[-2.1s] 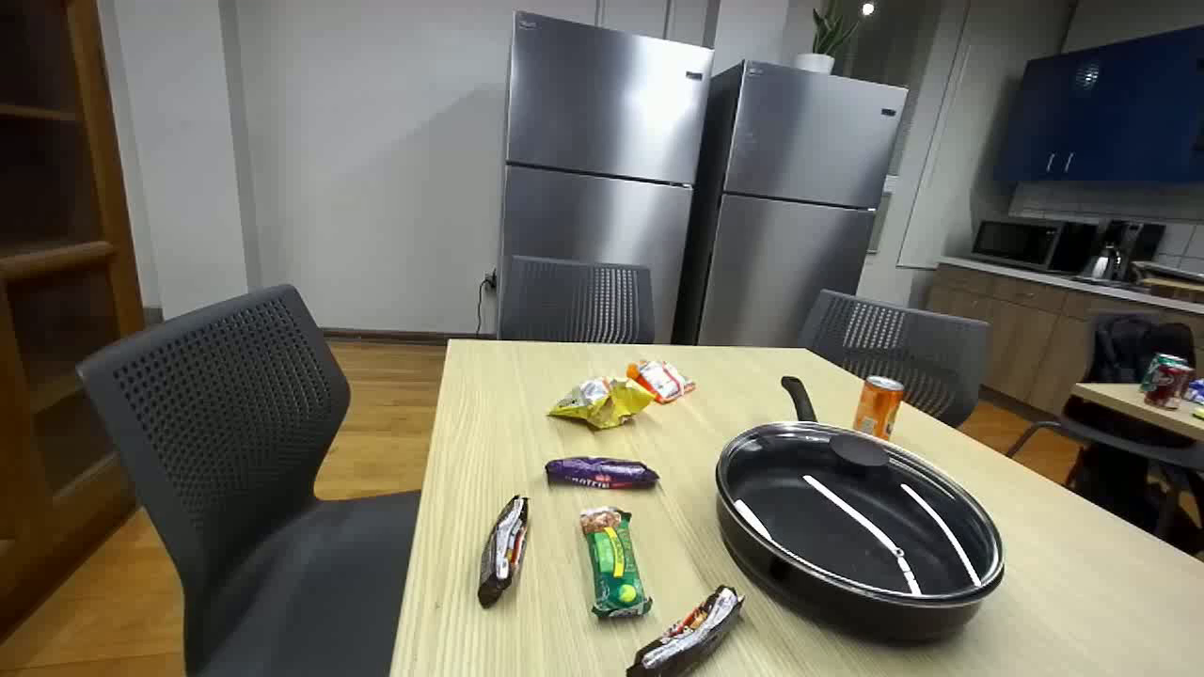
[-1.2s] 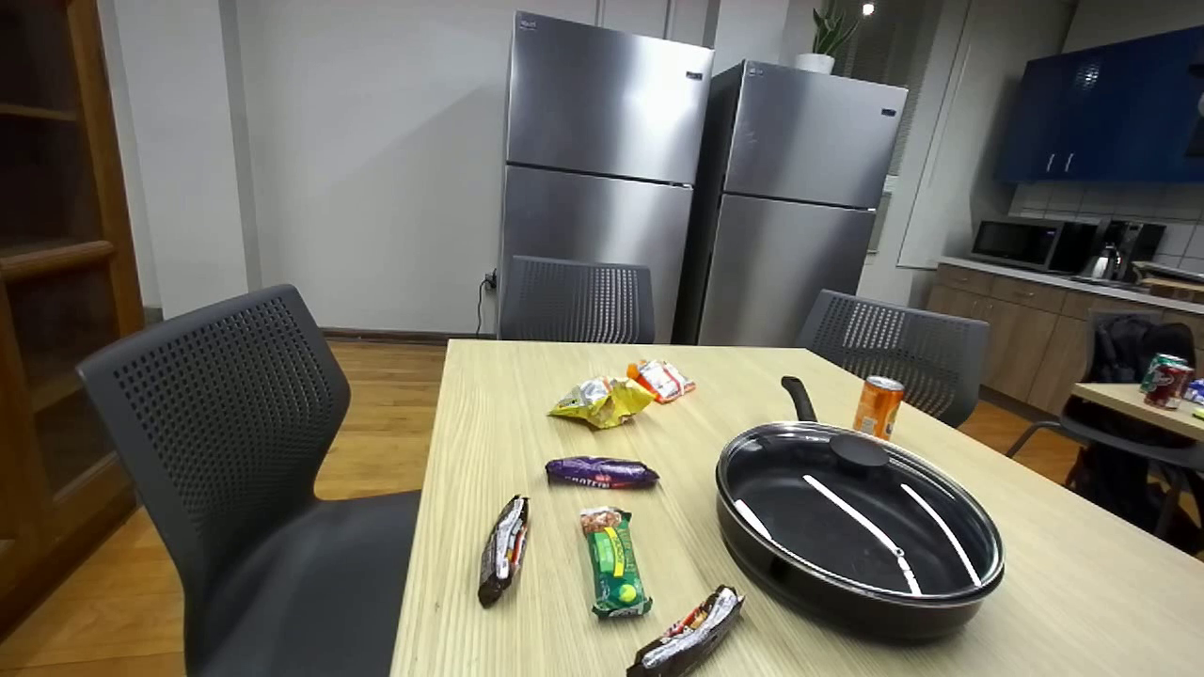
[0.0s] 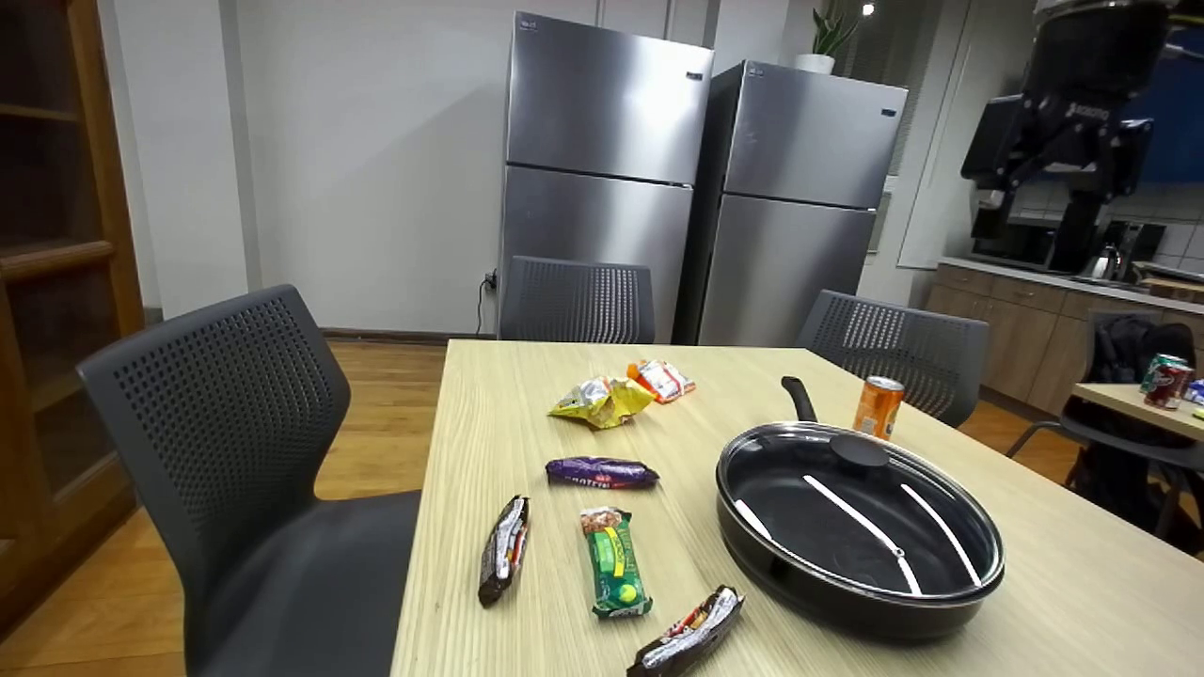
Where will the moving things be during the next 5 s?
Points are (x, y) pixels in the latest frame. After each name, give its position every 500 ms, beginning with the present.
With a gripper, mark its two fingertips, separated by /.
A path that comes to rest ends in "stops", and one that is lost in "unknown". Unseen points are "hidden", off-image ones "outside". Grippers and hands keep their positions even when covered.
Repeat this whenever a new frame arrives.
gripper: (1062, 246)/(991, 240) (992, 292)/(919, 288) (949, 344)/(874, 342) (928, 379)/(853, 380) (912, 401)/(838, 402) (908, 400)/(834, 402) (918, 407)/(840, 416) (901, 430)/(824, 444) (891, 449)/(815, 459) (889, 453)/(816, 460) (880, 461)/(830, 465)

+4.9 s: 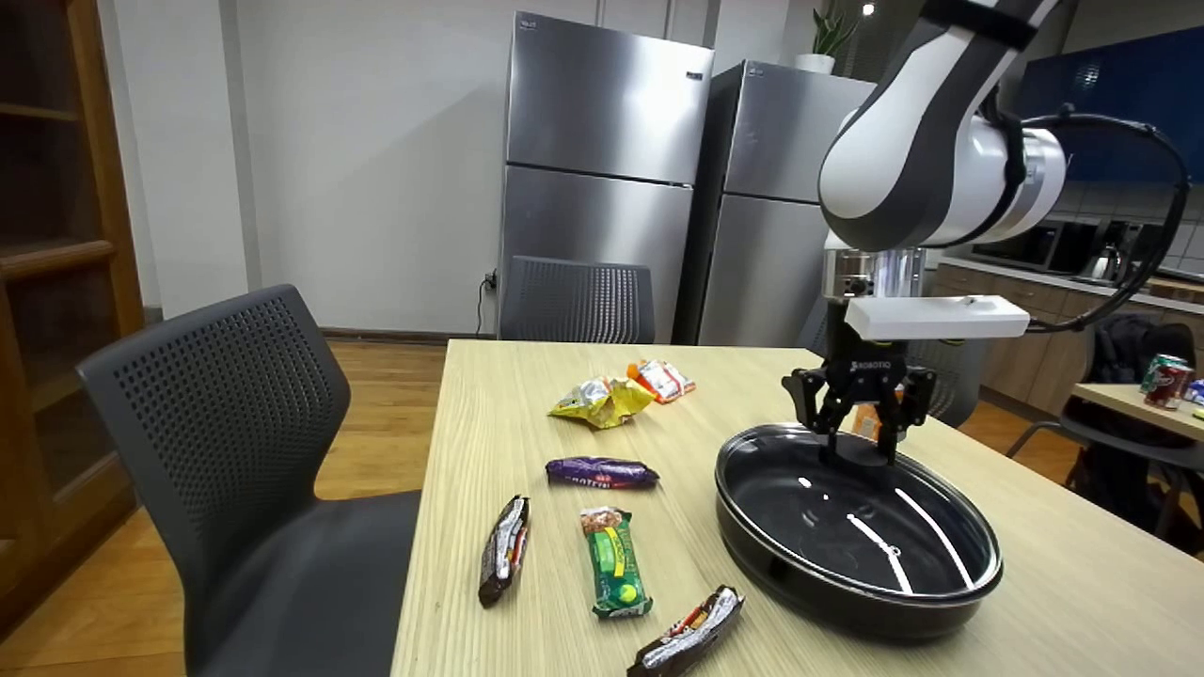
glass pan lid with black knob: (858, 512) (867, 505) (883, 495) (916, 475) (963, 461) (1008, 463) (1048, 472) (1087, 480) (1103, 488) (1095, 496) (1084, 505)
gripper: (880, 461)/(830, 465) (881, 460)/(831, 464) (900, 449)/(848, 450) (942, 429)/(886, 426) (990, 414)/(930, 406) (1042, 418)/(977, 407) (1093, 423)/(1023, 410) (1129, 444)/(1056, 427) (1147, 456)/(1074, 436) (1125, 468)/(1056, 446) (1122, 480)/(1057, 457)

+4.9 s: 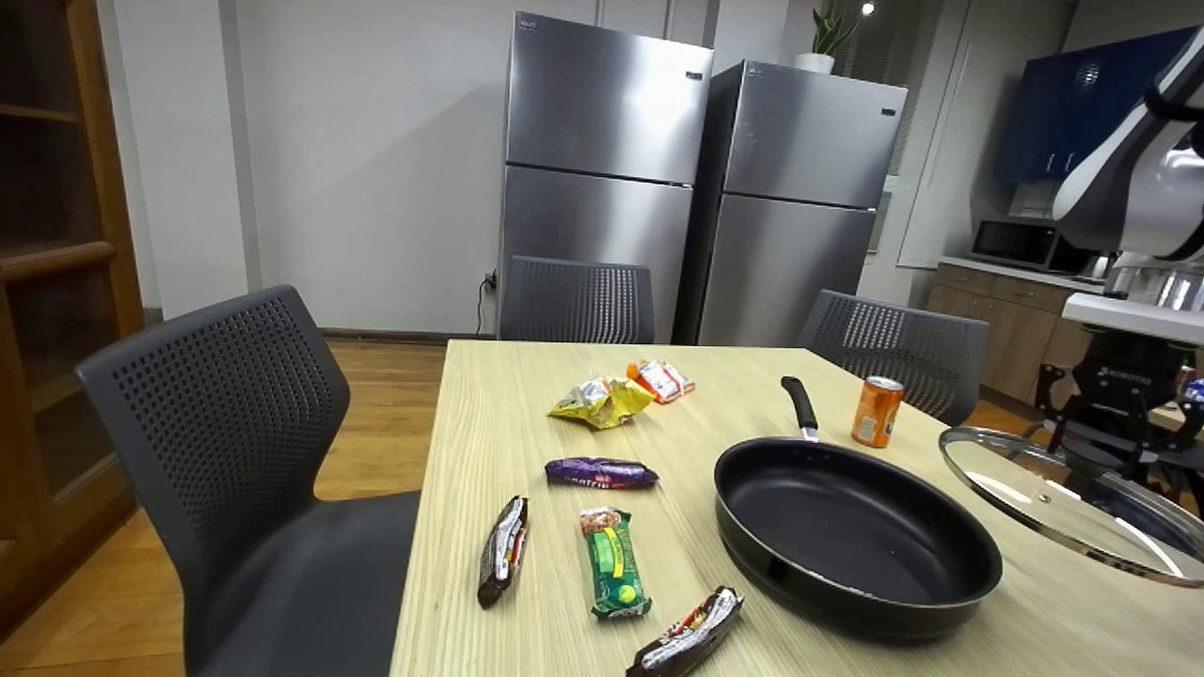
glass pan lid with black knob: (1086, 504) (1078, 506) (1053, 512) (1043, 513) stops
gripper: (1123, 478)/(1056, 456) (1112, 480)/(1049, 458) (1083, 488)/(1024, 466) (1072, 490)/(1014, 468) (1072, 471)/(989, 440) (1054, 448)/(972, 419) (1004, 431)/(923, 409) (941, 424)/(861, 409) (871, 418)/(793, 410) (817, 413)/(740, 416) (782, 407)/(707, 419)

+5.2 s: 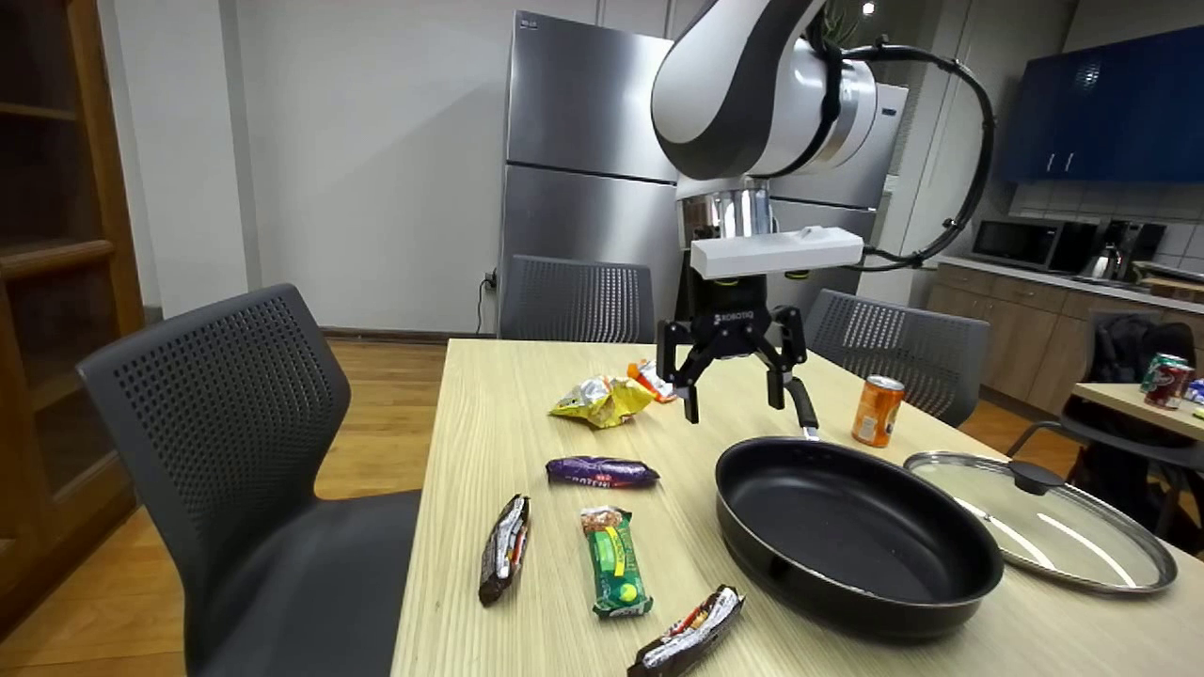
green wrapped granola bar: (613, 562) (613, 562) (613, 562) (613, 562) (613, 562) (614, 562) (615, 562) (615, 560) (614, 550) (629, 523) (655, 486)
gripper: (771, 407)/(697, 421) (732, 420)/(657, 439) (696, 444)/(620, 463) (674, 482)/(596, 500) (662, 518)/(581, 537) (655, 527)/(575, 542) (654, 533)/(575, 547) (634, 548)/(594, 555) (629, 545)/(596, 551) (619, 503)/(588, 508) (641, 461)/(611, 464)

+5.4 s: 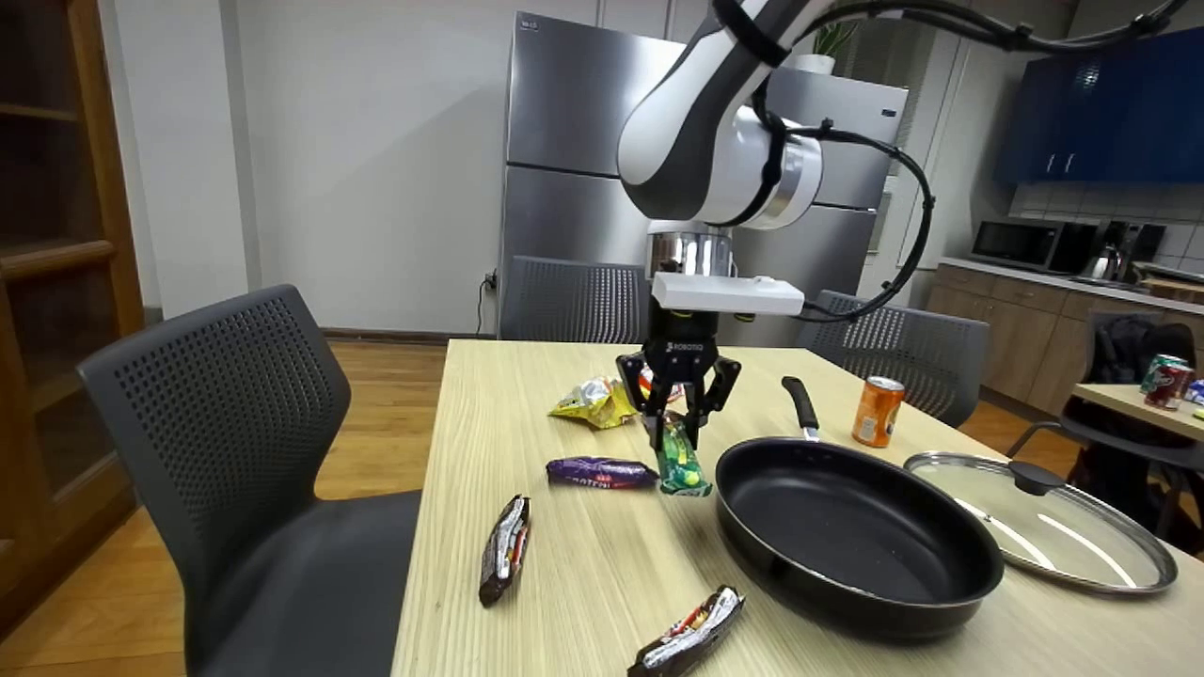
green wrapped granola bar: (675, 457) (740, 464) (804, 471) (846, 485) (875, 510) (878, 536) stops
gripper: (685, 447)/(656, 449) (752, 449)/(723, 449) (814, 467)/(785, 463) (862, 480)/(832, 476) (887, 505)/(856, 502) (903, 526)/(856, 519) (918, 502)/(841, 492) (875, 465)/(801, 457) (819, 449)/(749, 448) (765, 438)/(696, 447) (720, 432)/(649, 446)

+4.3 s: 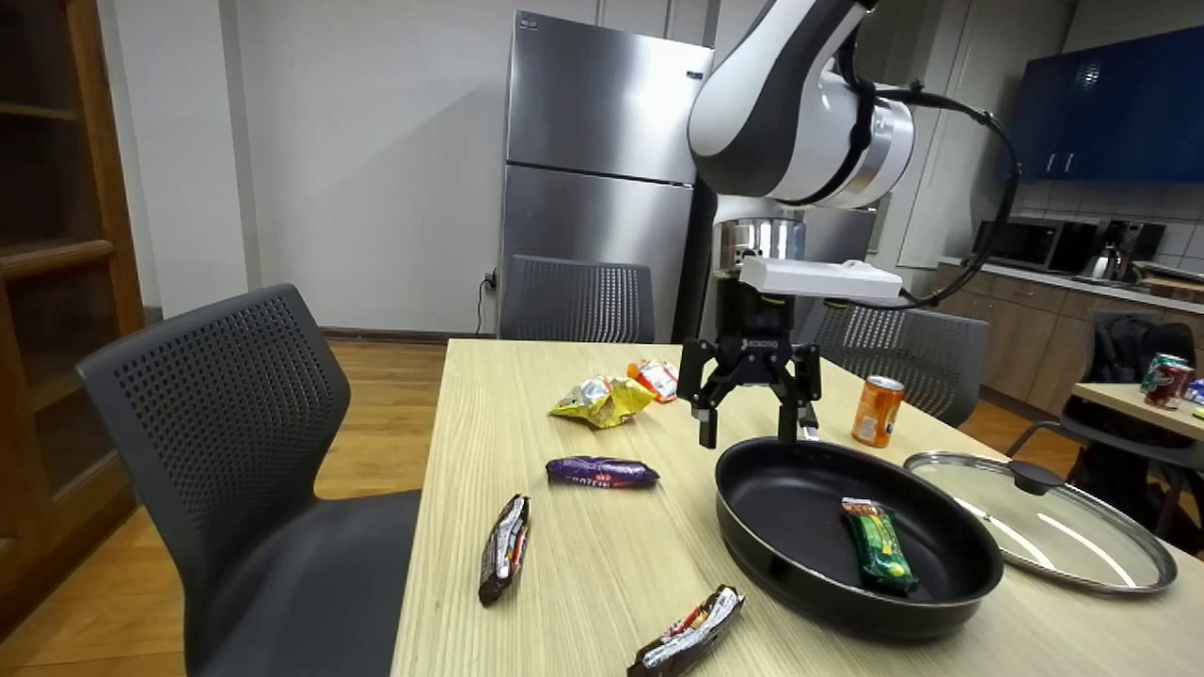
gripper: (782, 442)/(712, 448) (736, 432)/(665, 444) (696, 432)/(623, 450) (683, 425)/(619, 453) (678, 417)/(623, 448) (677, 417)/(623, 448) (675, 418)/(621, 449) (658, 410)/(614, 441) (644, 417)/(614, 448) (626, 429)/(607, 461) (623, 443)/(611, 475)

